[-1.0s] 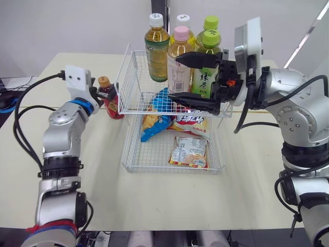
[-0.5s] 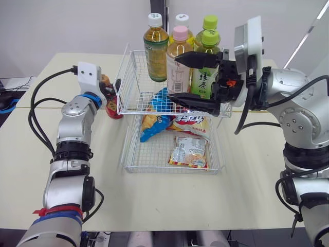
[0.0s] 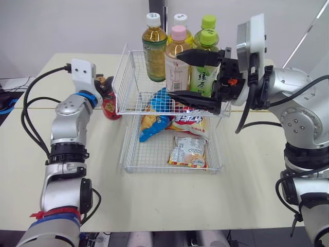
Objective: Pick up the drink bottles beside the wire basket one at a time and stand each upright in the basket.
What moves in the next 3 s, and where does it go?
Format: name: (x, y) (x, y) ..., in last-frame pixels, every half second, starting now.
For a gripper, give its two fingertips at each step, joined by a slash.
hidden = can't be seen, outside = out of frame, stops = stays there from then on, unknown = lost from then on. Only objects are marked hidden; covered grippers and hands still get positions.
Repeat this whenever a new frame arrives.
red-labelled drink bottle with orange cap: (108, 100) (115, 42) (132, 30) (146, 56) (150, 62) stops
left gripper: (113, 77)/(101, 75) outside (165, 2)/(153, 0) (165, 19)/(154, 14) (168, 31)/(155, 21) (99, 4)/(85, 0) (68, 111)/(44, 100)
right gripper: (176, 56)/(167, 94) (185, 56)/(174, 91) (191, 54)/(179, 89) (193, 53)/(180, 88) (193, 54)/(180, 89) (227, 20)/(211, 59) (274, 93)/(258, 111)

